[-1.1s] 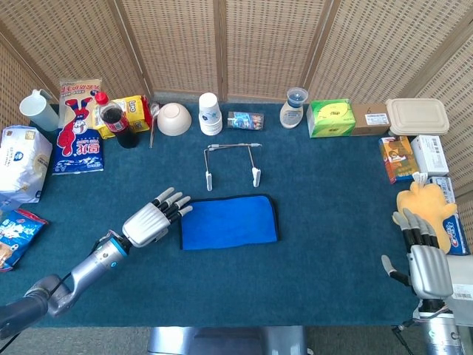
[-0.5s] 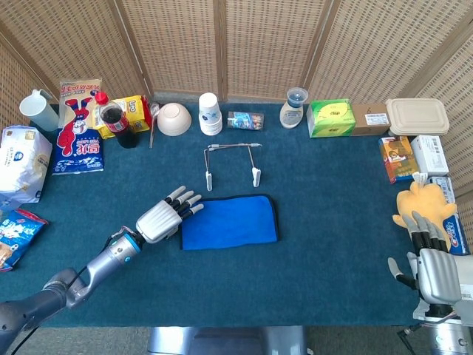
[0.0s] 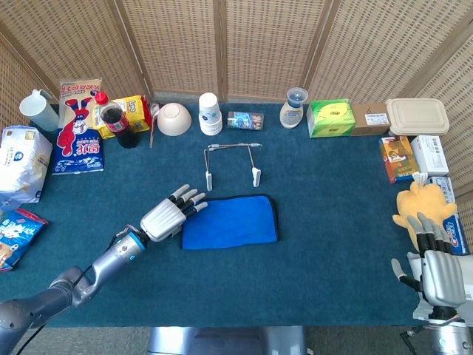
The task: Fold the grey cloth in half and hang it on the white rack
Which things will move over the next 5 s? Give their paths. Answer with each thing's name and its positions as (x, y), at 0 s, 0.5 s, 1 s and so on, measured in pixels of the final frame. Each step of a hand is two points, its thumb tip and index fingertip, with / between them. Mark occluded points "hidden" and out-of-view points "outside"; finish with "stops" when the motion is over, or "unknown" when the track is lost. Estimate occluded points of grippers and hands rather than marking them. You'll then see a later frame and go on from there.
blue cloth with black trim: (229, 222) (231, 222) (233, 221) (235, 220) (237, 218) (210, 195) (217, 177) (229, 163) (233, 153) (232, 147) (230, 143)
left robot hand: (182, 228)/(207, 204) (191, 224)/(209, 207) (196, 222)/(203, 214) (198, 221)/(202, 213) (200, 219)/(205, 208) (203, 184)/(207, 171) (211, 164)/(213, 151) (219, 148)/(221, 136) (220, 134)/(221, 121) (216, 129)/(218, 112) (211, 131)/(215, 109)
right robot hand: (394, 260)/(409, 217) (399, 260)/(417, 217) (404, 261)/(422, 218) (407, 261)/(426, 219) (409, 262)/(430, 220) (408, 263)/(430, 221) (412, 267)/(435, 227) (417, 272)/(441, 232) (419, 274)/(445, 234) (420, 275)/(446, 236) (421, 277)/(446, 238)

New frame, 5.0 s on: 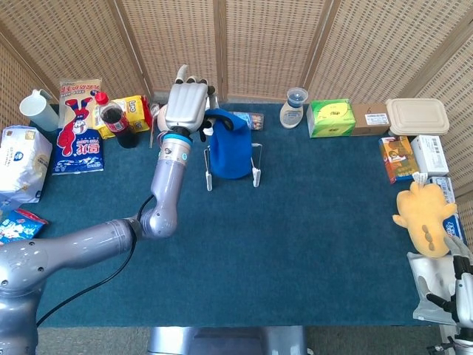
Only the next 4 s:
blue cloth with black trim: (230, 143) (230, 143) (231, 150) (231, 162) stops
left robot hand: (211, 131)/(215, 109) (220, 123)/(224, 93) (234, 113)/(238, 74) (226, 119)/(233, 74) (179, 149)/(182, 104) (109, 200)/(107, 157) (52, 250)/(44, 207) (13, 284)/(0, 241) (14, 276)/(0, 234)
right robot hand: (421, 277)/(446, 238) (424, 278)/(450, 239) (423, 277)/(450, 238) (423, 275)/(449, 235) (416, 270)/(441, 225) (405, 259)/(423, 214) (393, 254)/(404, 211) (385, 256)/(394, 212) (393, 260)/(405, 216)

